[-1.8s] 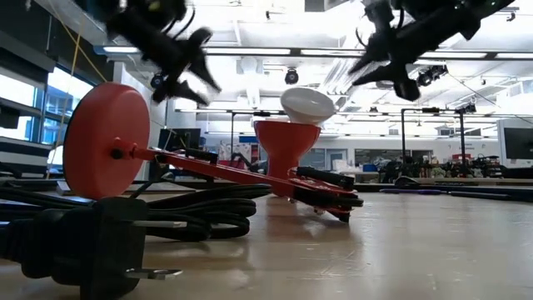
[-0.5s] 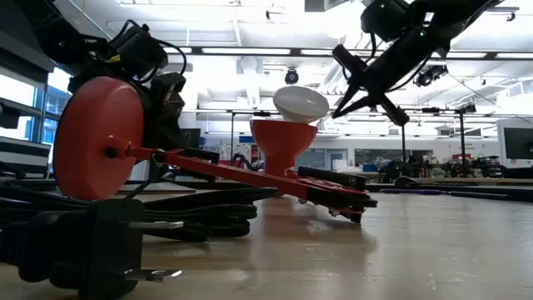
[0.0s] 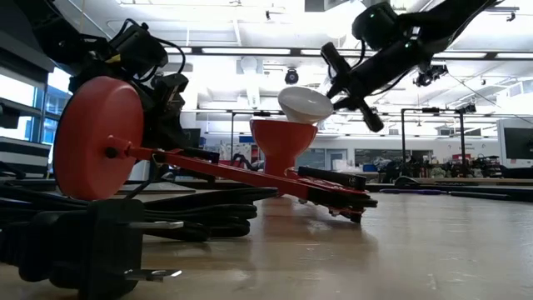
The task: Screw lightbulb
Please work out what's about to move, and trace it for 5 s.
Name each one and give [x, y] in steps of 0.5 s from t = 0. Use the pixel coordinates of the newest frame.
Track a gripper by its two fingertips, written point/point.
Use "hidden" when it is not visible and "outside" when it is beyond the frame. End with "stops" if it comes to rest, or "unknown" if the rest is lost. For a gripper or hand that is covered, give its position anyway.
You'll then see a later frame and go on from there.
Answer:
white light bulb: [302, 112] [293, 111] [294, 111] [294, 111] [295, 111] [295, 111] [294, 111] [294, 111] [293, 111] [290, 112] [286, 113]
robot's left gripper: [197, 145]/[197, 145] [198, 144]/[198, 144] [202, 140]/[202, 140] [230, 77]/[236, 51] [244, 86]/[256, 54] [273, 103]/[285, 70] [273, 103]/[285, 71] [272, 106]/[284, 75] [273, 100]/[280, 84] [278, 88]/[278, 88] [278, 87]/[282, 76]
robot's right gripper: [311, 115]/[311, 115] [299, 109]/[299, 109] [319, 85]/[319, 85] [361, 51]/[367, 82] [338, 55]/[341, 93] [329, 57]/[334, 95] [313, 62]/[318, 101] [309, 74]/[317, 109] [306, 86]/[313, 108] [304, 86]/[306, 94] [304, 86]/[307, 97]

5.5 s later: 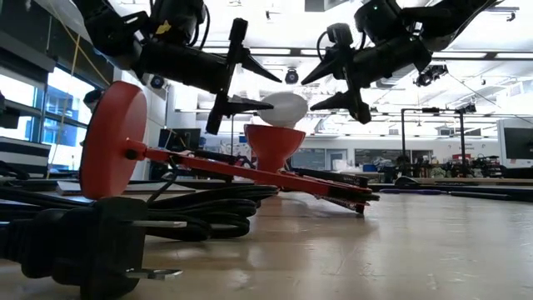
white light bulb: [281, 115] [261, 118] [268, 120] [275, 123] [271, 123] [271, 123] [274, 123] [274, 123] [274, 123] [276, 124] [297, 109]
red desk lamp: [223, 157] [224, 156] [223, 155] [223, 155] [222, 155] [222, 155] [222, 155] [222, 155] [222, 155] [223, 156] [197, 159]
coiled black power cord with plug: [124, 231] [124, 230] [124, 230] [123, 229] [123, 229] [123, 229] [123, 229] [123, 229] [123, 229] [123, 229] [87, 226]
robot's left gripper: [275, 95]/[283, 71] [272, 96]/[279, 74] [269, 93]/[275, 71] [275, 76]/[279, 55] [270, 51]/[272, 30] [234, 43]/[238, 22] [251, 111]/[251, 111] [280, 150]/[280, 150] [294, 149]/[294, 149] [288, 171]/[288, 171] [275, 174]/[275, 174]
robot's right gripper: [302, 85]/[310, 108] [299, 81]/[307, 103] [298, 75]/[305, 98] [297, 71]/[303, 94] [296, 63]/[301, 87] [301, 61]/[304, 83] [307, 63]/[307, 64] [321, 34]/[321, 34] [327, 13]/[327, 13] [327, 5]/[327, 5] outside

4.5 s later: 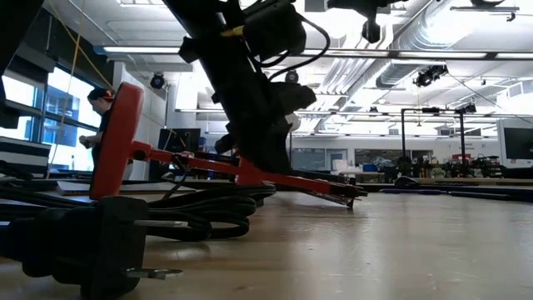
white light bulb: [276, 124] [297, 109] [314, 97] [308, 97] stops
red desk lamp: [223, 156] [197, 159] [175, 161] [166, 160] [158, 158] stops
coiled black power cord with plug: [123, 229] [87, 226] [57, 224] [53, 225] stops
robot's left gripper: [288, 171]/[288, 171] [275, 174]/[275, 174] [246, 174]/[246, 174] [269, 140]/[269, 140] [246, 69]/[246, 69] [223, 7]/outside [236, 56]/[251, 23] [253, 67]/[264, 28] [250, 76]/[265, 39] [278, 86]/[295, 47] [275, 91]/[293, 53]
robot's right gripper: [327, 5]/[327, 5] outside outside outside outside outside/[352, 14] [331, 46]/[333, 73] [344, 35]/[354, 71] [340, 36]/[349, 82] [340, 38]/[349, 85] [326, 58]/[336, 100]

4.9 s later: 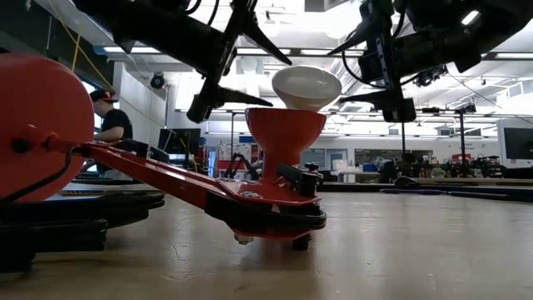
white light bulb: [303, 97] [306, 98] [309, 98] [308, 100] [300, 101] [293, 100] [290, 98] [296, 55] [341, 122] [390, 156] [438, 175]
robot's left gripper: [276, 90]/[293, 52] [285, 94]/[301, 54] [287, 93]/[301, 60] [287, 94]/[299, 66] [285, 97]/[297, 70] [284, 99]/[296, 74] [286, 96]/[294, 78] [295, 73]/[295, 73] [304, 48]/[304, 48] [297, 34]/[297, 34] [295, 31]/[295, 31]
robot's right gripper: [328, 56]/[339, 99] [325, 60]/[335, 99] [326, 65]/[334, 96] [326, 72]/[333, 100] [312, 76]/[319, 102] [308, 79]/[314, 100] [309, 81]/[314, 97] [304, 65]/[304, 65] [300, 61]/[300, 61] [306, 47]/[306, 47] [345, 25]/[344, 27]

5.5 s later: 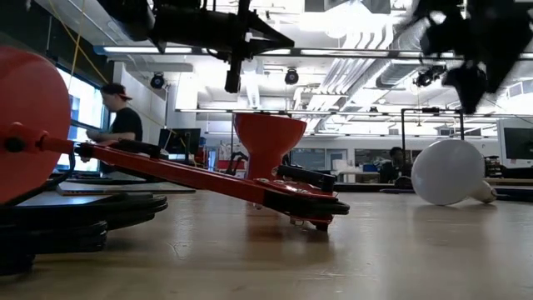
white light bulb: [452, 173] [472, 172] [423, 172] [399, 159] [374, 146] [360, 138] hidden hidden hidden hidden hidden
robot's left gripper: [295, 31]/[295, 31] [295, 29]/[295, 29] [295, 24]/[295, 24] [296, 19]/[296, 19] [297, 9]/[297, 9] outside outside outside outside outside outside
robot's right gripper: [493, 96]/[470, 115] [506, 143]/[468, 150] [453, 144]/[432, 153] [426, 170]/[406, 164] [374, 208]/[375, 204] [354, 102]/[359, 110] outside outside outside outside outside

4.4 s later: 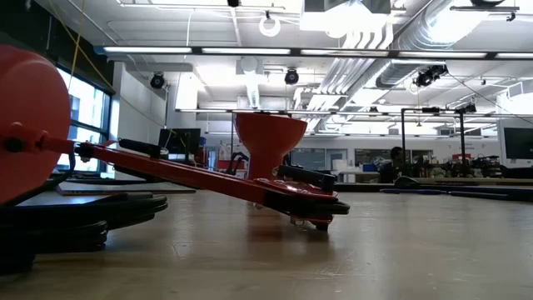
white light bulb: hidden hidden hidden hidden hidden hidden [257, 3] [274, 6] [285, 8] stops
robot's left gripper: outside outside outside outside outside outside [241, 14]/[240, 8] [258, 14]/[257, 14] [272, 29]/[272, 29] [271, 22]/[272, 22] [268, 14]/[269, 14]
robot's right gripper: outside outside outside outside outside outside outside outside outside/[306, 0] stops

